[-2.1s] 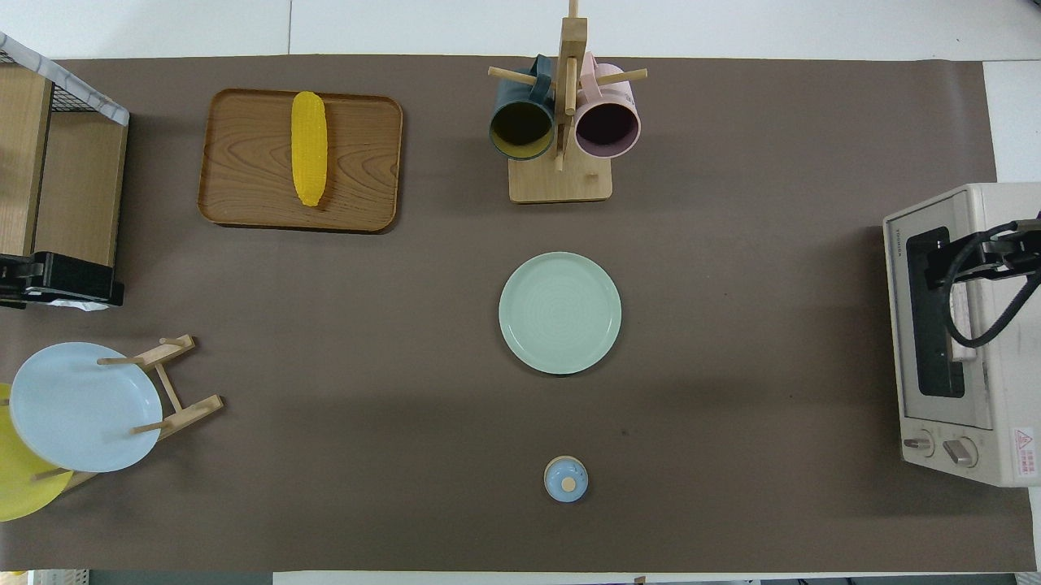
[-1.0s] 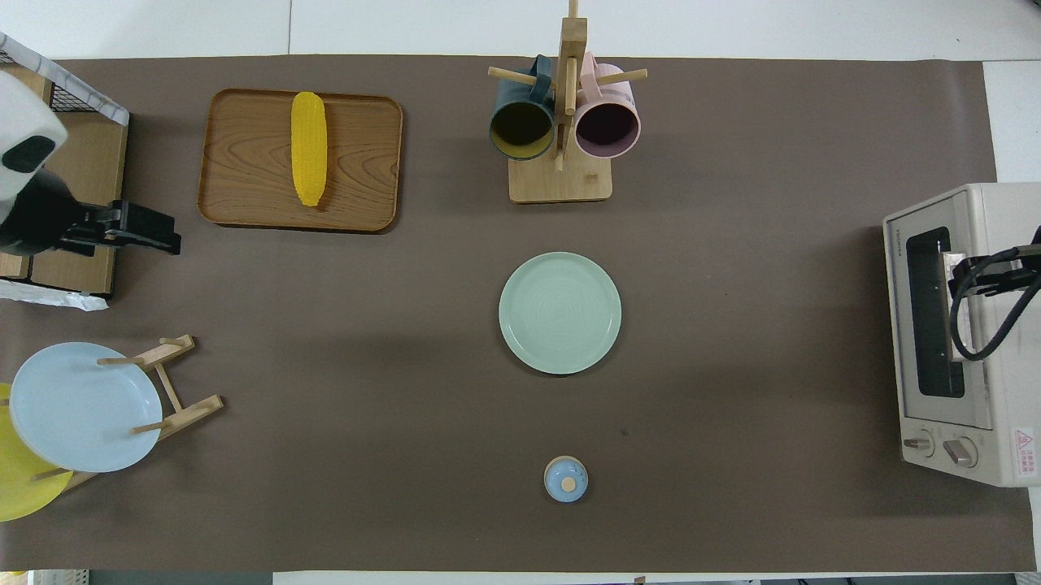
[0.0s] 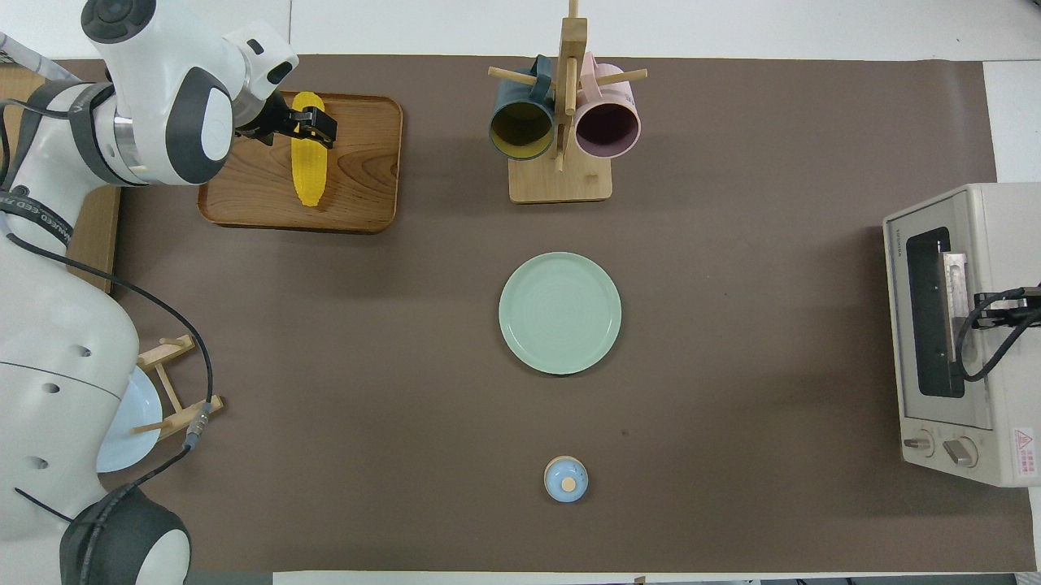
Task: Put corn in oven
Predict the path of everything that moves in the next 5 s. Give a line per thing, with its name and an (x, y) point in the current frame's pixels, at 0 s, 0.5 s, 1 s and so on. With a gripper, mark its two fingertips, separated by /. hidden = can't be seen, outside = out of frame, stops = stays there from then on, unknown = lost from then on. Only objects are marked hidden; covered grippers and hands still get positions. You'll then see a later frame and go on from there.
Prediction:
yellow corn cob: (309, 148) (309, 148) (307, 147) (320, 167) (420, 283) (532, 328) (555, 321) (556, 318) (556, 318) hidden hidden
toaster oven door with glass window: (939, 309) (939, 309) (938, 309) (931, 309) (897, 311) (867, 314) (849, 317) stops
robot's left gripper: (326, 139)/(271, 137) (332, 141)/(282, 137) (323, 140)/(292, 137) (315, 148)/(279, 148) (453, 280)/(413, 280) (555, 314)/(519, 316) (570, 306)/(536, 309) (571, 299)/(520, 304) (420, 234)/(355, 242) (261, 225)/(188, 228) (166, 244)/(82, 250)
robot's right gripper: (978, 319)/(977, 319) (974, 323)/(974, 323) (967, 321)/(966, 321) (948, 320)/(948, 320) (880, 314)/(879, 314) (806, 306)/(805, 306) (783, 308)/(782, 308) (769, 298)/(768, 298) (639, 289)/(638, 289) (496, 285)/(493, 284) (505, 292)/(495, 289)

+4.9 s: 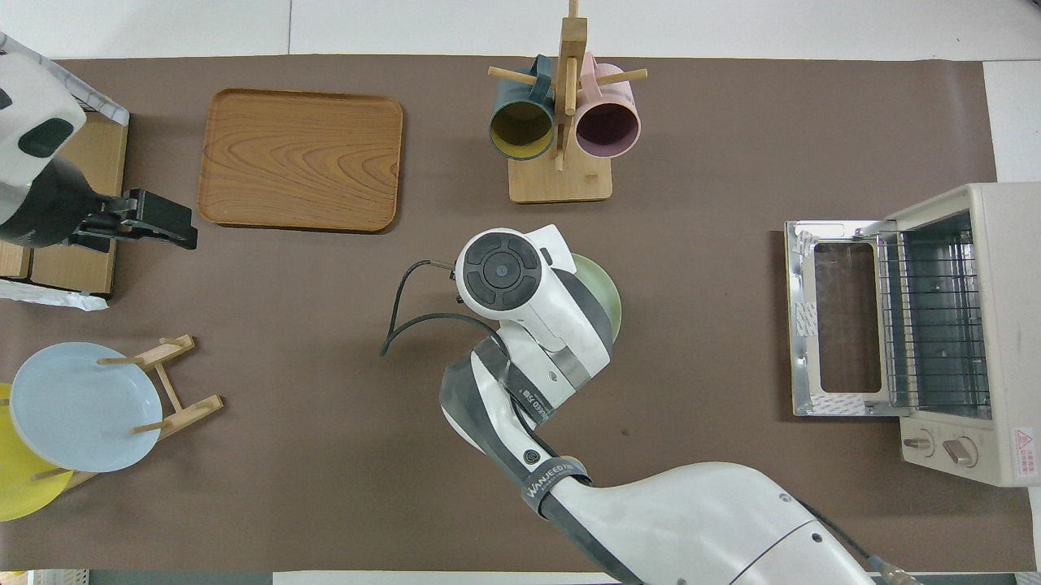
yellow corn cob: hidden hidden hidden (673, 275) (805, 275) (896, 301) hidden hidden hidden (956, 327) (956, 327)
light green plate: (560, 312) (560, 312) (565, 312) (634, 279) hidden (887, 301) hidden hidden hidden (935, 320) (935, 320)
robot's left gripper: (181, 237)/(99, 242) (147, 253)/(60, 257) (124, 255)/(37, 255) (116, 255)/(29, 255) (116, 256)/(28, 258) (114, 236)/(26, 244) stops
robot's right gripper: (502, 289)/(495, 287) (512, 299)/(490, 292) (508, 298)/(506, 297) (570, 270)/(569, 270) (720, 260)/(718, 260) (808, 288)/(806, 288) (875, 304)/(873, 304) (878, 314)/(873, 314) (867, 305)/(842, 306) (771, 298)/(770, 298) (764, 314)/(764, 314)

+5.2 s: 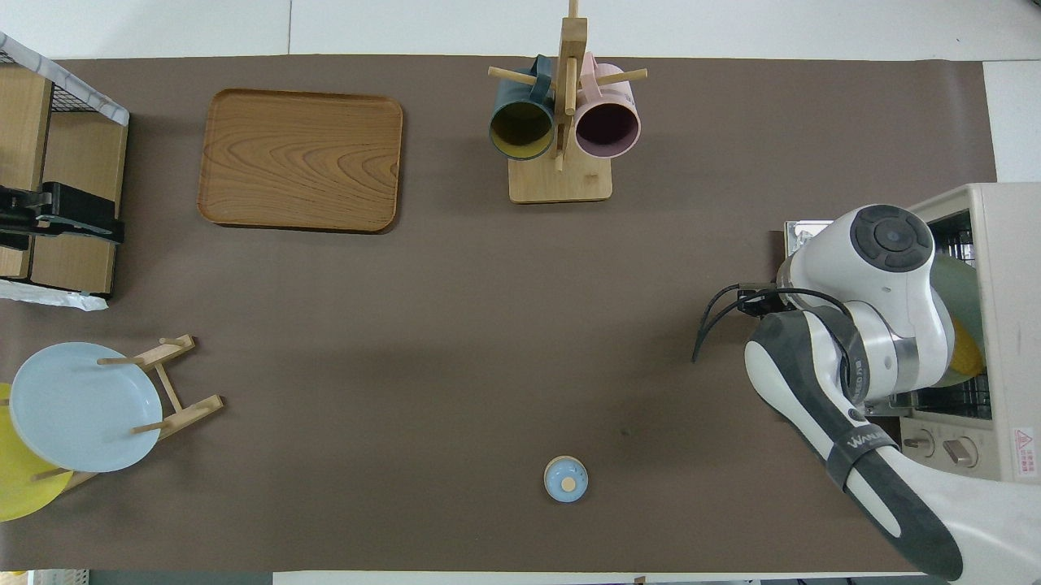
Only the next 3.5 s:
toaster oven door with glass window: (844, 318) (844, 318) (878, 312) (925, 309) (939, 309) stops
robot's left gripper: (112, 229)/(23, 237) (116, 229)/(27, 237) (130, 231)/(41, 236) (131, 248)/(42, 254) (125, 250)/(36, 256) stops
robot's right gripper: (769, 314)/(769, 314) (779, 318)/(779, 318) (869, 307)/(869, 307) (975, 299)/(969, 300) (981, 286)/(956, 290) (990, 278)/(932, 285) (1019, 280)/(926, 288) (1015, 269)/(922, 278)

